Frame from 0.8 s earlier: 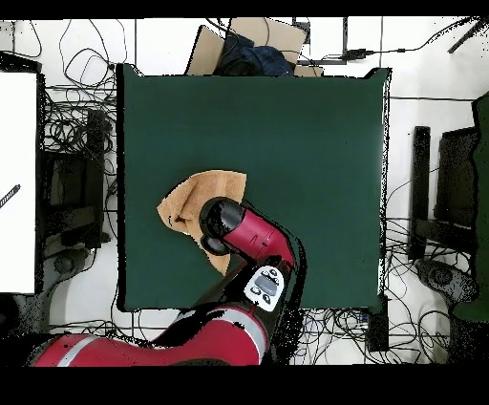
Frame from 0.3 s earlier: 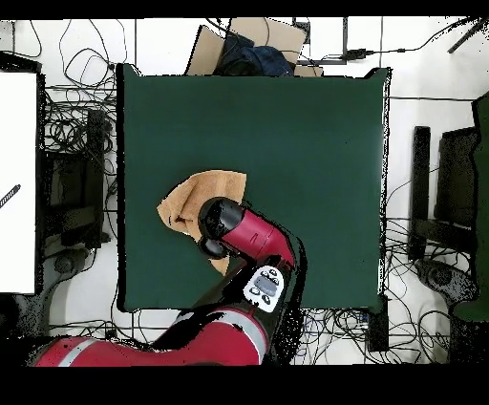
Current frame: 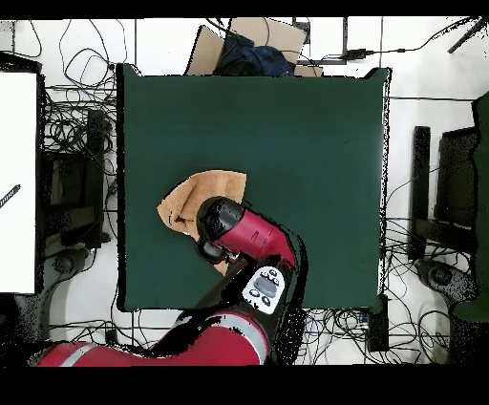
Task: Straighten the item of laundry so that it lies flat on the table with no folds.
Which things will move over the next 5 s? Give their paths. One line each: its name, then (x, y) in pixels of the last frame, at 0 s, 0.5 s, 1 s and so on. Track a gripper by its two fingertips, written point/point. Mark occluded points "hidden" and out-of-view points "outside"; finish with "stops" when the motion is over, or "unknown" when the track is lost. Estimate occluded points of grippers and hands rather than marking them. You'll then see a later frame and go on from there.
gripper: (214, 254)/(228, 261) (218, 264)/(232, 270) (241, 233)/(254, 239) (247, 226)/(260, 232) (248, 225)/(262, 231) (257, 207)/(271, 212) (256, 204)/(270, 209) (247, 212)/(261, 218) (235, 215)/(249, 220) (230, 217)/(243, 222) (228, 219)/(241, 224)

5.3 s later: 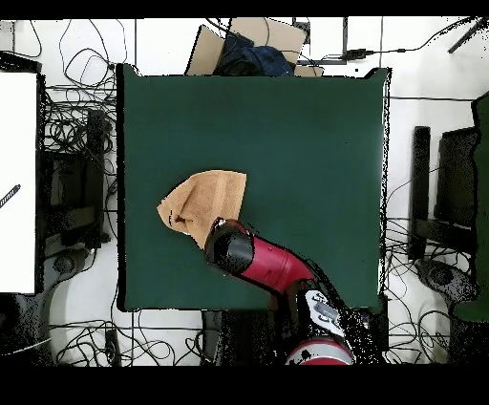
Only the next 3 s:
gripper: (227, 224)/(241, 229) (227, 233)/(241, 237) (228, 231)/(241, 236) (233, 225)/(247, 230) (233, 225)/(247, 230) (237, 227)/(251, 232) (240, 227)/(253, 232)

